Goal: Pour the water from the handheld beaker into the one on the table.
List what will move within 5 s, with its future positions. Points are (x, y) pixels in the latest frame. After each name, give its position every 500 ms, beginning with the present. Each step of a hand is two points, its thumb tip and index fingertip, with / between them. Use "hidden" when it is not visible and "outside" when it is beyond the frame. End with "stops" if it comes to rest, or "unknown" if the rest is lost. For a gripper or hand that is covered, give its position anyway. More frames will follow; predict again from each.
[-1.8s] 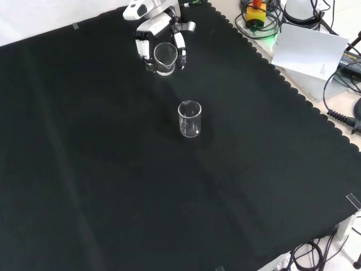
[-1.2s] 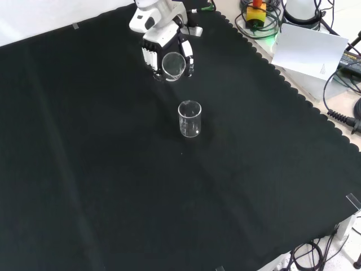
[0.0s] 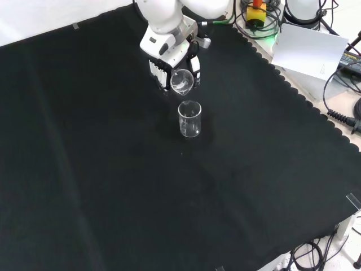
clear glass beaker: (182, 81) (184, 86) stops
white five-fingered robot hand: (196, 84)/(166, 91) (200, 87)/(169, 96) (200, 87)/(170, 96) (199, 86)/(170, 96) (199, 86)/(170, 97) (200, 86)/(171, 98) stops

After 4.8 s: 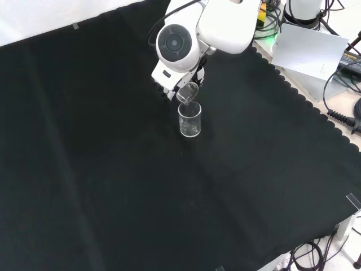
clear glass beaker: (186, 88) (187, 88) (188, 89) (189, 89) (190, 89) (190, 90) (190, 90) (189, 90) (188, 89) (185, 85) (182, 80)
white five-fingered robot hand: (200, 84)/(172, 99) (202, 84)/(173, 100) (203, 85)/(175, 100) (205, 86)/(176, 100) (205, 86)/(176, 100) (205, 86)/(177, 100) (205, 86)/(177, 100) (204, 86)/(176, 100) (204, 85)/(175, 100) (200, 83)/(171, 96) (196, 81)/(166, 91)

